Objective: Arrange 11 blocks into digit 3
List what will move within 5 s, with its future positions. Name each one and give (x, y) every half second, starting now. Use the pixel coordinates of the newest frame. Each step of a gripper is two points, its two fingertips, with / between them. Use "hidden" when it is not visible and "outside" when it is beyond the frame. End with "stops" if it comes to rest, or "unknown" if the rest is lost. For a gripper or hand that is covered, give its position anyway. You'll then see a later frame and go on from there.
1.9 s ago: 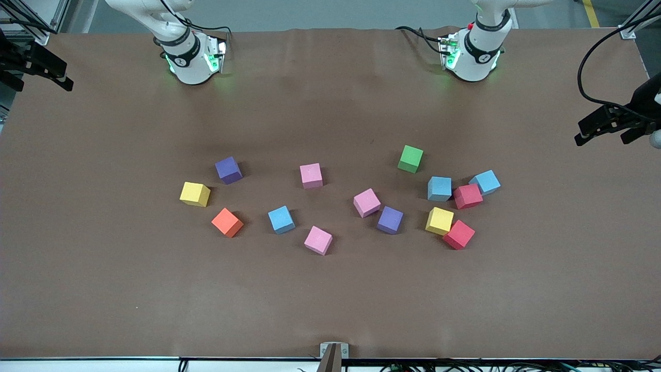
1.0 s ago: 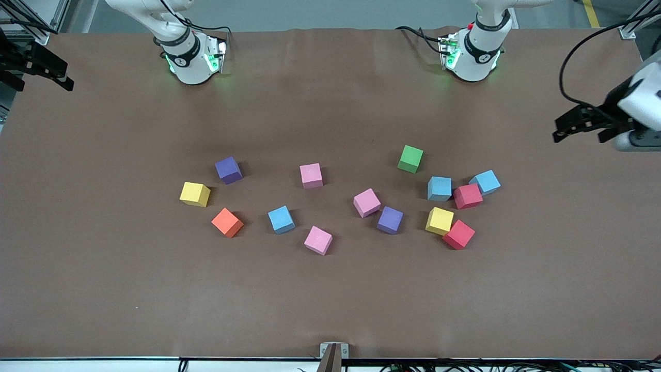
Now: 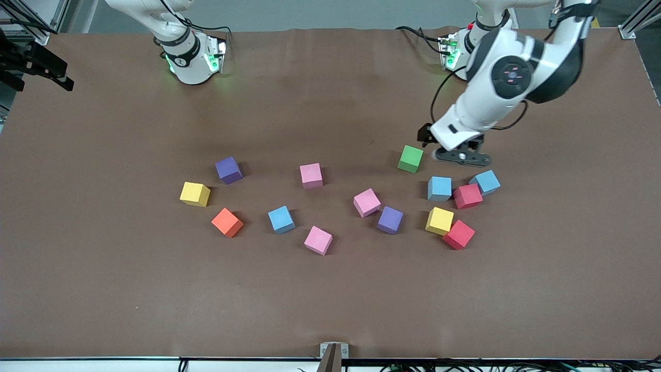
green block: (410, 159) (410, 159) (410, 159) (410, 159) (403, 156) (371, 140) (347, 125) (334, 124) (329, 131) (328, 133) hidden
robot's left gripper: (424, 145)/(455, 150) (405, 142)/(433, 149) (400, 150)/(426, 157) (400, 154)/(420, 160) (401, 157)/(416, 160) (360, 132)/(375, 133) (334, 112)/(348, 114) (327, 123)/(341, 124) (322, 129)/(336, 129) (318, 131)/(338, 132) (318, 142)/(345, 141)
robot's right gripper: (25, 87)/(71, 87) (26, 87)/(72, 87) (29, 88)/(75, 86) (26, 91)/(73, 88) (25, 91)/(72, 88) (12, 110)/(58, 110) (37, 158)/(77, 159) (61, 155)/(96, 165) (156, 155)/(183, 177) (197, 144)/(214, 173) (222, 141)/(235, 171)

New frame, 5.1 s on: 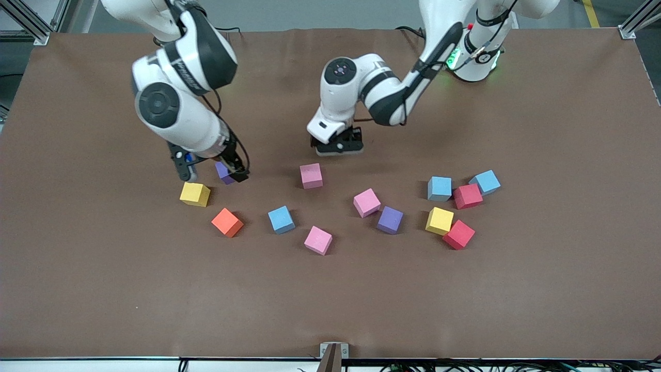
pink block: (367, 203) (367, 203) (367, 203) (367, 203) (367, 203) (367, 203) (367, 192) (364, 171) (357, 149) (353, 139) (350, 136)
pink block: (311, 176) (311, 176) (311, 176) (311, 176) (311, 176) (311, 176) (311, 176) (305, 172) (292, 165) (285, 150) (291, 139)
robot's left gripper: (321, 150)/(348, 148) (349, 190)/(375, 182) (356, 216)/(378, 201) (358, 215)/(380, 199) (359, 213)/(381, 197) (363, 211)/(377, 201) (365, 207)/(376, 196) (365, 165)/(373, 152) (363, 147)/(364, 134) (355, 145)/(354, 132) (354, 140)/(353, 127)
robot's right gripper: (232, 143)/(244, 172) (244, 148)/(255, 176) (244, 149)/(255, 177) (259, 149)/(270, 176) (291, 152)/(298, 179) (300, 159)/(308, 183) (303, 162)/(310, 186) (306, 167)/(310, 184) (290, 164)/(293, 179) (274, 141)/(276, 155) (290, 130)/(291, 144)

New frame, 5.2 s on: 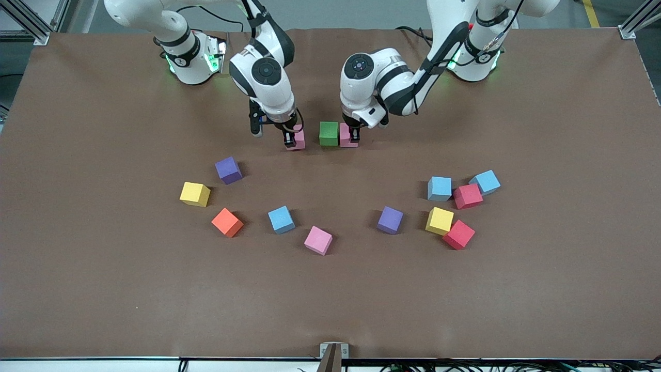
pink block: (294, 137) (298, 138) (302, 134) (305, 134) (308, 132) stops
robot's left gripper: (353, 140)/(352, 127) (351, 140)/(351, 127) (351, 142)/(350, 125) (350, 145)/(349, 122) (352, 144)/(355, 121) (368, 173)/(380, 150) (387, 215)/(396, 190) (387, 234)/(395, 209) (388, 234)/(395, 208) (387, 233)/(395, 207) (389, 230)/(393, 214)
robot's right gripper: (291, 130)/(292, 144) (294, 132)/(296, 145) (299, 128)/(300, 142) (302, 127)/(303, 140) (304, 125)/(306, 138) (305, 125)/(306, 139) (306, 127)/(307, 140) stops

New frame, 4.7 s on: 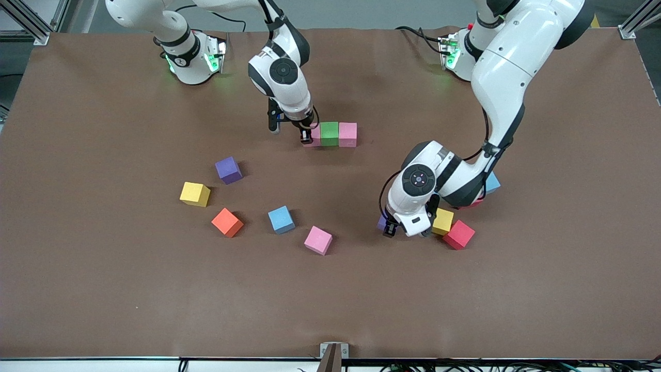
light blue block: (281, 219) (281, 219) (281, 219) (281, 219) (281, 219) (281, 219) (281, 219) (286, 211) (295, 192) (303, 171) (311, 159)
robot's right gripper: (309, 129)/(309, 141) (308, 122)/(309, 145) (309, 120)/(311, 144) (292, 142)/(299, 167) (264, 191)/(277, 214) (268, 207)/(282, 229) (272, 211)/(280, 227) (273, 210)/(284, 220) (285, 190)/(299, 194) (295, 173)/(311, 173) (302, 163)/(317, 161)

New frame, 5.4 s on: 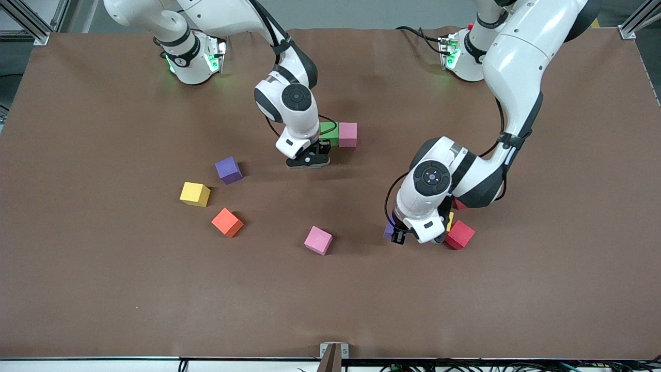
robot's right gripper: (303, 160)/(318, 158) (302, 157)/(318, 156) (303, 156)/(318, 154) (304, 155)/(319, 153) (304, 155)/(319, 153) (304, 155)/(319, 153) (304, 155)/(319, 153) (304, 153)/(319, 152) (301, 153)/(321, 151) (297, 154)/(323, 151) (263, 156)/(292, 158)

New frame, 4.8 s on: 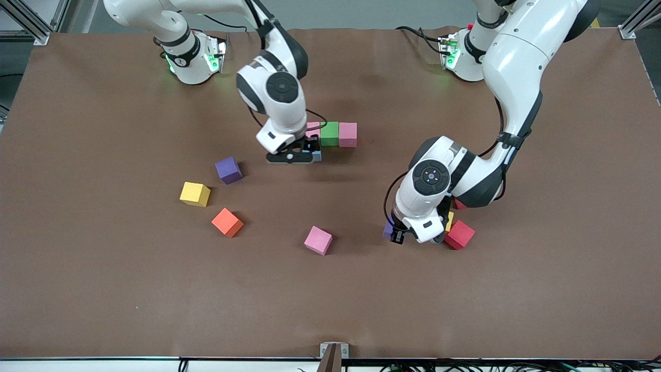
purple block: (229, 170) (229, 170) (229, 170) (229, 170) (229, 170) (229, 170) (229, 170) (233, 169) (252, 171) (282, 174) (304, 175)
robot's right gripper: (280, 154)/(309, 154) (230, 155)/(259, 162) (221, 158)/(248, 166) (205, 154)/(226, 171) (209, 157)/(219, 180) (218, 158)/(226, 180) (223, 160)/(232, 180) (226, 162)/(232, 176) (251, 161)/(261, 171) (271, 165)/(286, 172) (297, 174)/(314, 175)

